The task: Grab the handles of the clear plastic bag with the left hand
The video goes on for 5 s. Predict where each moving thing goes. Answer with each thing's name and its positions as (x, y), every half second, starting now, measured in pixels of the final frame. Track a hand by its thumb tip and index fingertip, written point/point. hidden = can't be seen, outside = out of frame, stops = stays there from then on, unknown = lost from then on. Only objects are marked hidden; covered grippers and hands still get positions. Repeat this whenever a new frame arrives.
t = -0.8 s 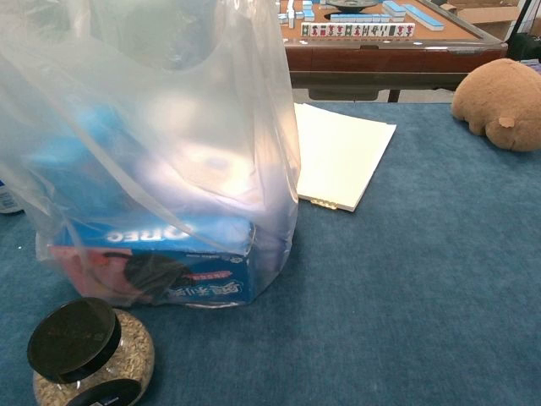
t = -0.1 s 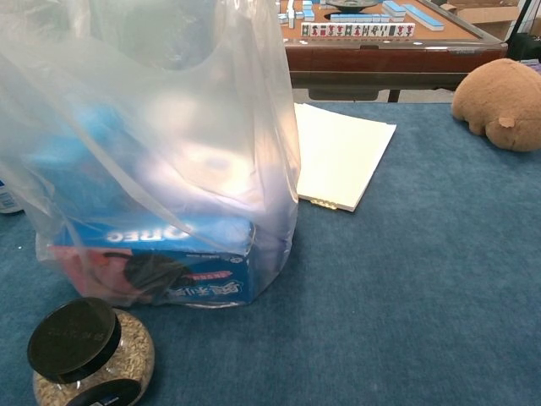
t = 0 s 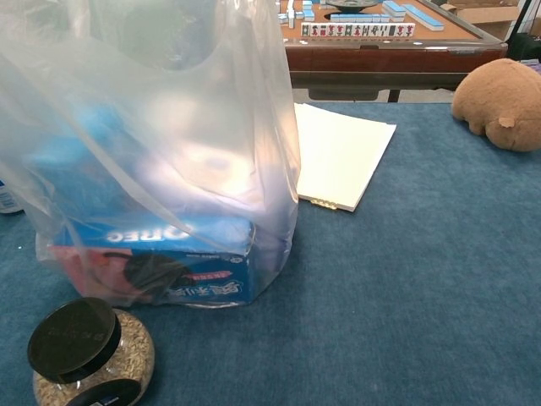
clear plastic bag with snack boxes: (157, 145) (157, 145) (157, 145) (157, 145) (157, 146) (158, 148) (162, 151) (172, 153) (186, 157) (199, 159) (204, 158)
black five-fingered robot hand: outside outside outside outside outside (127, 0)/(161, 7) (216, 12)/(249, 31) (263, 2)/(306, 14) (277, 2)/(317, 17) (295, 2)/(335, 16) (320, 0)/(364, 8)

